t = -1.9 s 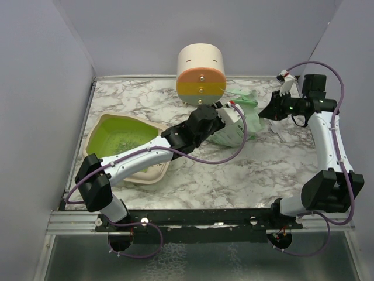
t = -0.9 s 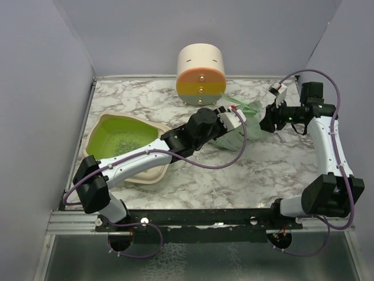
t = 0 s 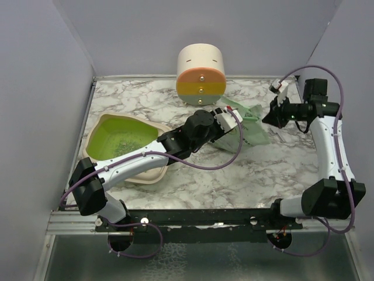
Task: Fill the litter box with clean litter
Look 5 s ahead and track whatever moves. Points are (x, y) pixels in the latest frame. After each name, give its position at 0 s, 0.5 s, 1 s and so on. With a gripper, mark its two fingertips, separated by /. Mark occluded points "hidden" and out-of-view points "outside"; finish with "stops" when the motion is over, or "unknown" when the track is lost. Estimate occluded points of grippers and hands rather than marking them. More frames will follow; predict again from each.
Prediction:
green litter bag: (239, 125) (239, 125) (239, 126) (239, 127) (239, 127) (240, 128) (241, 128) (240, 133) (239, 141) (236, 142) (234, 144)
robot's left gripper: (221, 118)/(226, 125) (223, 120)/(227, 127) (225, 113)/(233, 126) (237, 122)/(237, 122) (234, 121)/(234, 122) (230, 121)/(232, 125) (233, 119)/(235, 123) (229, 126)/(236, 138) (238, 138)/(239, 140) (225, 150)/(225, 150) (223, 157)/(224, 157)
robot's right gripper: (263, 120)/(264, 119) (264, 116)/(266, 114) (254, 134)/(256, 130) (252, 141)/(256, 135) (255, 135)/(256, 134) (263, 119)/(264, 118) (257, 144)/(258, 143) (259, 152)/(260, 151) (259, 165)/(260, 163) (259, 159)/(261, 154) (256, 162)/(259, 153)

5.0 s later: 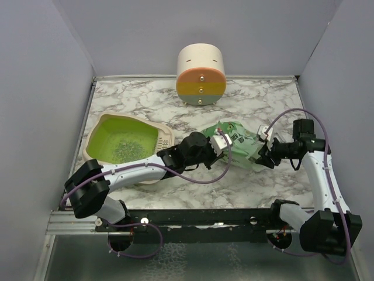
green litter bag: (234, 144) (232, 143) (231, 143) (233, 140) (236, 133) (238, 129) (236, 128) (234, 127) (234, 128) (234, 134) (234, 132)
metal scoop: hidden hidden hidden hidden hidden hidden hidden (268, 102) (271, 102) (276, 92) (264, 91)
robot's left gripper: (224, 156)/(224, 156) (221, 158)/(221, 159) (226, 153)/(227, 156) (226, 146)/(228, 149) (229, 137)/(232, 140) (243, 105)/(258, 126) (237, 76)/(253, 95) (239, 78)/(255, 98) (237, 77)/(253, 96) (226, 74)/(242, 88) (220, 69)/(228, 79)
robot's right gripper: (256, 161)/(259, 153) (254, 162)/(259, 148) (252, 161)/(256, 150) (252, 153)/(253, 151) (257, 140)/(258, 138) (266, 126)/(268, 124) (275, 115)/(277, 113) (281, 106)/(283, 103) (284, 110)/(287, 107) (294, 101)/(297, 99) (287, 103)/(290, 100)

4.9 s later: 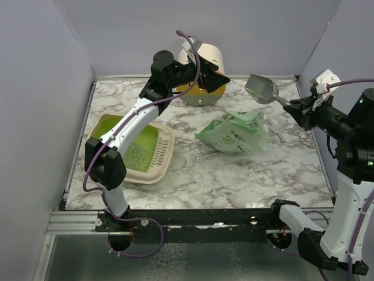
metal scoop: (267, 92) (254, 90) (247, 95) (244, 97) (243, 98) (241, 100) (238, 95) (235, 87) (236, 85) (237, 85) (240, 86)
robot's left gripper: (219, 68)/(230, 79) (226, 78)/(228, 85) (228, 81)/(225, 86) (228, 83)/(225, 86) (228, 88)/(227, 88) (225, 93)/(225, 93) (219, 86)/(219, 86) (217, 85)/(217, 84) (218, 81)/(218, 81) (221, 83)/(221, 83) (223, 84)/(223, 84)
robot's right gripper: (287, 104)/(290, 101) (278, 106)/(281, 102) (275, 108)/(278, 104) (272, 109)/(274, 106) (270, 109)/(273, 106) (268, 111)/(271, 108) (264, 103)/(280, 88) (260, 87)/(269, 82) (258, 94)/(262, 91) (258, 89)/(261, 87) (257, 91)/(260, 89)

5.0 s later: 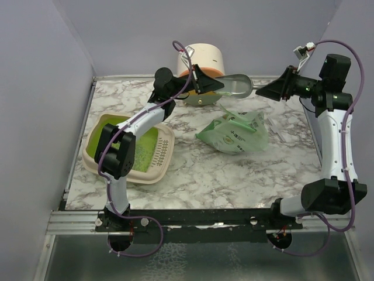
green litter bag: (234, 132) (234, 132) (234, 132) (234, 132) (234, 132) (234, 132) (234, 132) (233, 131) (226, 129) (220, 128) (217, 128)
metal scoop: (240, 86) (241, 87) (240, 90) (252, 93) (269, 106) (277, 116) (277, 123) (272, 129) (264, 123) (256, 119) (247, 120)
robot's left gripper: (223, 84)/(223, 84) (224, 84)/(224, 84) (223, 85)/(226, 85) (210, 83)/(220, 92) (215, 102)/(222, 119) (223, 114)/(230, 134) (229, 112)/(236, 130) (233, 119)/(233, 120) (221, 116)/(221, 117) (200, 104)/(201, 105) (211, 99)/(219, 112)
robot's right gripper: (257, 91)/(260, 89) (258, 89)/(260, 88) (259, 89)/(261, 89) (269, 88)/(273, 87) (288, 100)/(294, 99) (288, 120)/(294, 119) (289, 124)/(295, 123) (283, 131)/(288, 130) (276, 121)/(281, 120) (273, 115)/(277, 114) (266, 115)/(269, 113)

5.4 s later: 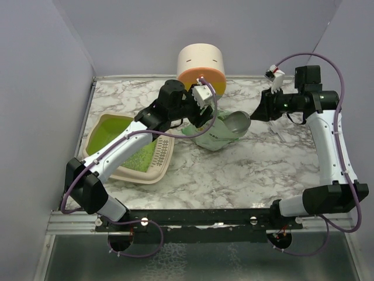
green litter bag: (214, 129) (214, 129) (214, 128) (212, 127) (210, 126) (209, 125) (208, 126) (207, 125) (208, 124) stops
metal scoop: (240, 121) hidden hidden hidden hidden hidden hidden hidden hidden hidden (225, 129)
robot's left gripper: (205, 103)/(213, 116) (201, 107)/(205, 114) (205, 112)/(205, 113) (207, 112)/(207, 113) (209, 113)/(209, 113) (212, 115)/(212, 116) (214, 117)/(214, 117) (213, 116)/(214, 117) (204, 104)/(215, 117) (196, 97)/(210, 113) (195, 98)/(209, 114)
robot's right gripper: (251, 117)/(254, 115) (239, 121)/(243, 119) (233, 123)/(236, 121) (226, 126)/(230, 124) (219, 127)/(223, 125) (217, 135)/(220, 133) (218, 138)/(220, 136) (220, 138)/(222, 136) (222, 131)/(223, 130) (234, 124)/(234, 124) (237, 125)/(240, 123)

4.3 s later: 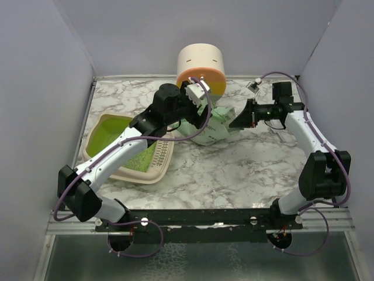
metal scoop: hidden (225, 129) (225, 129) (225, 129) (224, 129) (230, 127) (238, 123) (243, 121) stops
robot's left gripper: (199, 99)/(213, 115) (195, 96)/(210, 112) (193, 102)/(207, 117) (190, 105)/(205, 121) (190, 105)/(204, 121) (190, 105)/(205, 119) (190, 104)/(204, 119) (194, 104)/(207, 119) (220, 105)/(231, 122) (232, 111)/(242, 128) (239, 119)/(248, 135)
robot's right gripper: (229, 125)/(229, 125) (236, 125)/(237, 123) (237, 127)/(240, 125) (236, 130)/(237, 129) (235, 129)/(236, 129) (251, 116)/(252, 116) (261, 120)/(261, 119) (266, 117)/(267, 116) stops

